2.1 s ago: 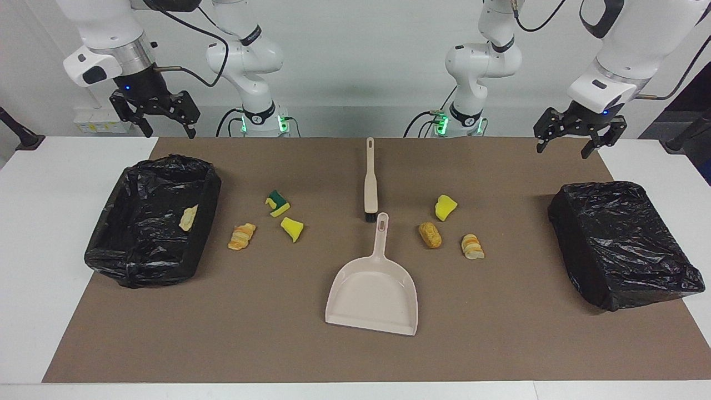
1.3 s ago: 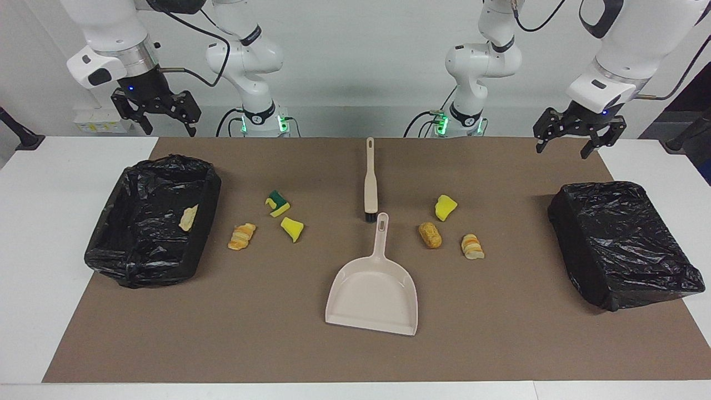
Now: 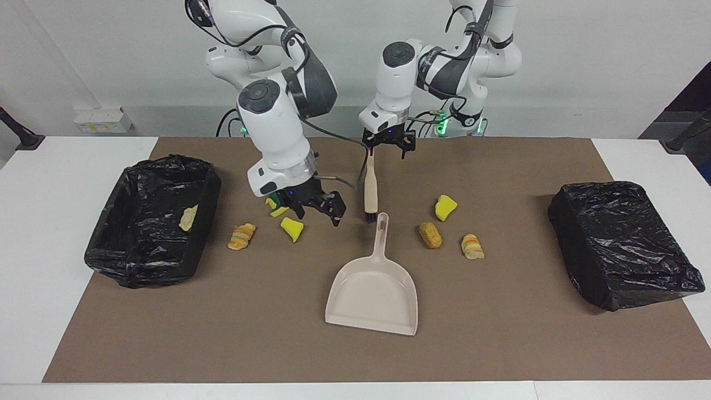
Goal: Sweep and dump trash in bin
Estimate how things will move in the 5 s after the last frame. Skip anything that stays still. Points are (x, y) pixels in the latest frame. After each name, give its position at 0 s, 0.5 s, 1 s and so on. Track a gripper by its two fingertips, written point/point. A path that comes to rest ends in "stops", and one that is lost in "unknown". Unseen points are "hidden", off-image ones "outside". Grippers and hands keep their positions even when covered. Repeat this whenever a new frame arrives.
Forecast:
beige dustpan: (372, 289) (372, 289) (372, 289) (369, 288) (362, 286) (354, 280) (360, 258) (368, 231) (369, 228) (371, 224) (374, 223)
beige hand brush: (370, 184) (370, 184) hidden hidden (462, 194) (473, 204) (480, 218) (486, 232) (483, 219) (483, 207) (478, 206)
small striped croissant: (472, 247) (472, 247) (472, 247) (472, 247) (472, 247) (472, 247) (469, 244) (463, 240) (455, 234) (449, 230) (448, 230)
robot's left gripper: (369, 156)/(397, 158) (364, 160)/(389, 163) (369, 165)/(378, 166) (395, 158)/(403, 159) (449, 161)/(457, 162) (487, 198)/(496, 200) (500, 215)/(508, 218) (488, 202)/(496, 205) (472, 190)/(479, 192) (473, 179)/(481, 178) (463, 186)/(469, 184)
robot's right gripper: (318, 222)/(350, 229) (361, 236)/(392, 244) (367, 238)/(394, 244) (375, 242)/(386, 244) (362, 236)/(374, 237) (308, 221)/(319, 215) (302, 217)/(308, 208) (323, 216)/(327, 207) (324, 223)/(326, 213) (325, 221)/(326, 211) (331, 218)/(332, 209)

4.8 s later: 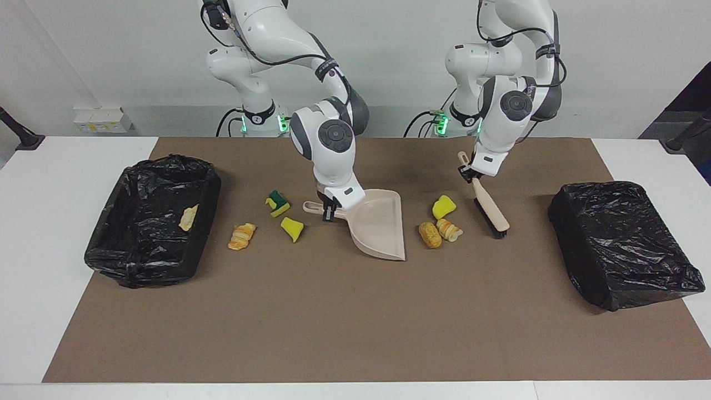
beige dustpan: (374, 222) (374, 223) (374, 223) (374, 223) (375, 220) (375, 204) stops
beige hand brush: (487, 201) (459, 217) (420, 212) (396, 203) (408, 197) (447, 186) (458, 183) (431, 184) (417, 184) (403, 183) (396, 176)
brown bread roll: (430, 234) (430, 234) (402, 237) (383, 240) (384, 237) (387, 218) (388, 216) (387, 216) (387, 216) (385, 217) (380, 220)
small striped croissant: (449, 230) (446, 230) (406, 223) (380, 213) (380, 211) (380, 197) (380, 196) (380, 196) (375, 196) (371, 195) (368, 193)
yellow sponge piece: (443, 207) (441, 208) (426, 200) (424, 199) (424, 199) (424, 199) (424, 199) (413, 199) (403, 201) (389, 202) (378, 201)
robot's left gripper: (468, 182)/(475, 180) (442, 197)/(449, 196) (405, 189)/(412, 189) (391, 176)/(399, 176) (404, 173)/(412, 172) (433, 162)/(441, 160) (438, 166)/(445, 164) (414, 165)/(421, 164) (400, 165)/(407, 164) (382, 159)/(389, 158) (394, 151)/(402, 150)
robot's right gripper: (330, 218)/(331, 209) (331, 218)/(332, 208) (330, 218)/(332, 208) (330, 218)/(332, 208) (329, 213)/(330, 204) (336, 204)/(335, 195) stops

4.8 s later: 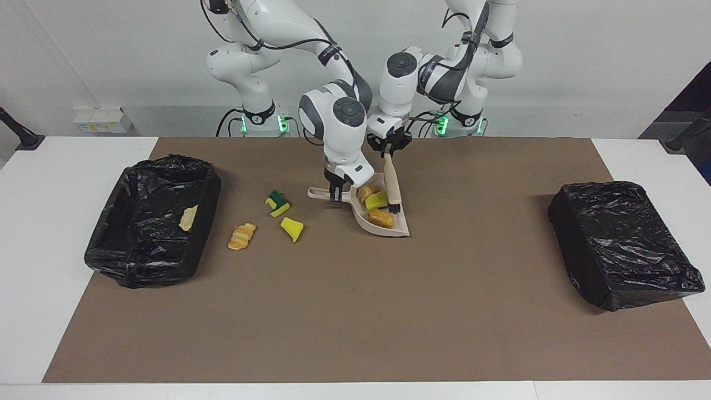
beige dustpan: (373, 204) (373, 206) (358, 216) (276, 214) (194, 204) (124, 195) (127, 202) (121, 200) (103, 185) (169, 216) (252, 256)
beige hand brush: (391, 178) (407, 172) (418, 171) (401, 167) (387, 163) (374, 159) (371, 159) stops
brown bread roll: (381, 219) (379, 221) (356, 233) (265, 231) (182, 219) (112, 209) (170, 225) (171, 224) (171, 224) hidden (171, 224)
small striped croissant: (368, 193) (370, 193) (356, 202) (282, 197) (204, 186) (138, 178) (176, 194) (177, 194) (173, 196) hidden (172, 197)
yellow sponge piece: (377, 200) (382, 202) (364, 212) (283, 210) (203, 201) (136, 194) (171, 208) (171, 208) (166, 208) hidden (164, 208)
robot's left gripper: (386, 153)/(393, 152) (407, 147)/(415, 146) (407, 146)/(415, 146) (390, 147)/(398, 146) (375, 142)/(382, 142) (369, 139)/(376, 139) (364, 139)/(371, 139) (362, 140)/(374, 140) (365, 145)/(391, 148) (413, 162)/(443, 164) (480, 162)/(515, 167)
robot's right gripper: (334, 203)/(334, 194) (328, 206)/(329, 197) (296, 206)/(300, 197) (209, 192)/(216, 182) (96, 168)/(106, 159) (57, 170)/(67, 160) (68, 181)/(75, 171) (47, 170)/(56, 160) (36, 149)/(47, 140) (136, 178)/(150, 172) (275, 220)/(288, 218)

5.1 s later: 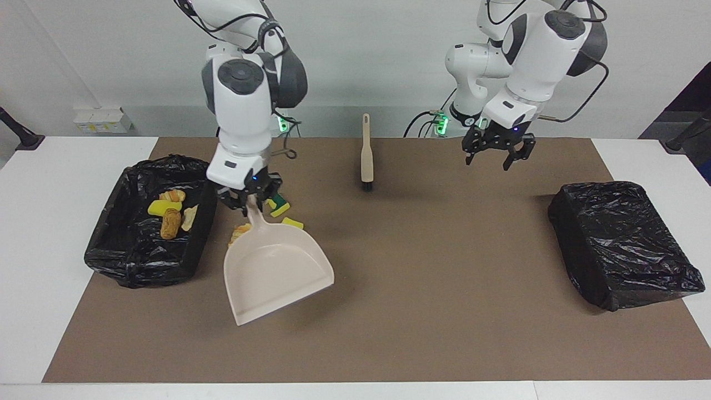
beige dustpan: (274, 267) (338, 275) (366, 272) (372, 271) stops
beige hand brush: (367, 158) (367, 158) (367, 158) (367, 158) (367, 158) (367, 158) (365, 157) (358, 153) (353, 151) (284, 154) (233, 184)
robot's left gripper: (492, 160)/(528, 165) (522, 152)/(560, 157) (529, 153)/(570, 160) (527, 150)/(568, 157) (519, 149)/(559, 157) (427, 175)/(461, 184) (380, 192)/(411, 198) (368, 214)/(397, 219) (368, 219)/(389, 223) (373, 223)/(383, 225) (397, 214)/(406, 219)
robot's right gripper: (305, 222)/(317, 220) (372, 219)/(383, 220) (370, 223)/(383, 224) (365, 195)/(396, 197) (362, 140)/(390, 141) (353, 136)/(378, 137) (357, 139)/(375, 139) (360, 136)/(367, 136) (330, 120)/(337, 121) (260, 139)/(269, 140) (222, 173)/(230, 174)

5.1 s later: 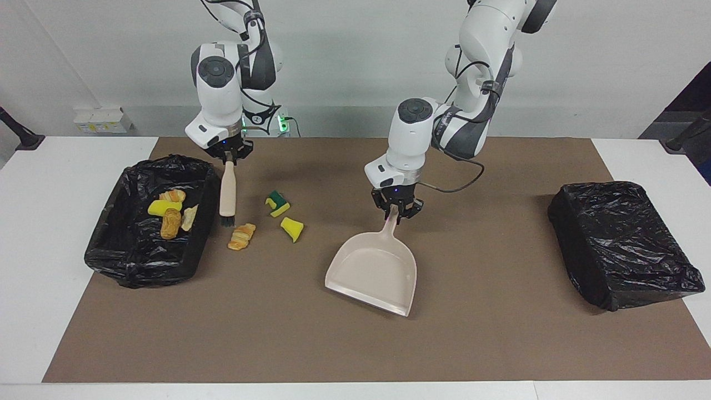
beige dustpan: (374, 269) (373, 255) (372, 234) (371, 224) (372, 217) stops
beige hand brush: (228, 188) (242, 198) (285, 200) (269, 187) (267, 181) (288, 189) (334, 193) (327, 188) (317, 192) (324, 211) (345, 218)
small striped croissant: (241, 236) (254, 234) (295, 230) (312, 227) (313, 227) (313, 227) (342, 234) (348, 230) (351, 228) (359, 223) (369, 217)
green and yellow sponge piece: (278, 203) (283, 202) (297, 198) (300, 197) (300, 197) (311, 197) (371, 209) (372, 210) (372, 210) (374, 208) (377, 204)
yellow sponge wedge: (292, 229) (296, 229) (310, 231) (325, 231) (327, 231) (327, 231) (341, 249) (341, 247) (341, 247) (355, 241) (373, 234)
robot's left gripper: (400, 213)/(409, 218) (413, 210)/(419, 217) (415, 206)/(419, 214) (415, 202)/(419, 210) stops
robot's right gripper: (222, 177)/(230, 177) (240, 183)/(248, 182) (291, 175)/(298, 173) (268, 160)/(276, 160) (280, 157)/(287, 157) (313, 169)/(320, 169) (347, 170)/(354, 169) (315, 163)/(323, 160) (280, 206)/(287, 203) (308, 207)/(315, 203) (322, 194)/(329, 191)

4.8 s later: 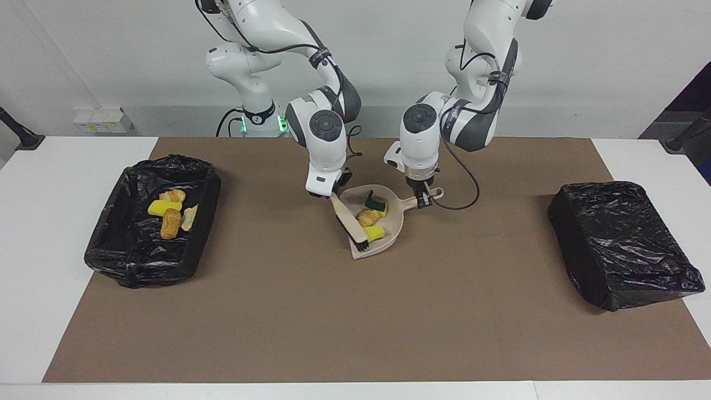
beige dustpan: (375, 218) (375, 218) (385, 221) (442, 215) (496, 205) (568, 193) (635, 198) (669, 211) (669, 218) (671, 215) (680, 205)
beige hand brush: (348, 219) (340, 216) (313, 193) (343, 181) (363, 175) (366, 178) stops
small striped croissant: (369, 217) (368, 219) (377, 223) (432, 215) (484, 204) (554, 192) (623, 198) (656, 211) (650, 219) (632, 226) (615, 231)
green and yellow sponge piece: (377, 204) (377, 204) (386, 207) (441, 199) (493, 189) (559, 177) (629, 182) (665, 194) (660, 202) (631, 207) (594, 209)
yellow sponge wedge: (373, 233) (371, 237) (381, 240) (438, 234) (492, 223) (567, 209) (637, 215) (668, 229) (659, 238) (640, 245) (624, 251)
robot's left gripper: (418, 199)/(421, 207) (418, 199)/(422, 207) (436, 200)/(440, 208) (498, 191)/(504, 199) (571, 175)/(579, 184) (656, 161)/(666, 169) outside outside outside outside outside
robot's right gripper: (327, 196)/(334, 193) (304, 180)/(312, 178) (309, 158)/(318, 158) (345, 155)/(353, 154) (360, 152)/(367, 151) (360, 158)/(367, 157) (357, 161)/(372, 160) (339, 179)/(366, 177) (289, 205)/(319, 206) (210, 197)/(244, 200) (157, 147)/(194, 152)

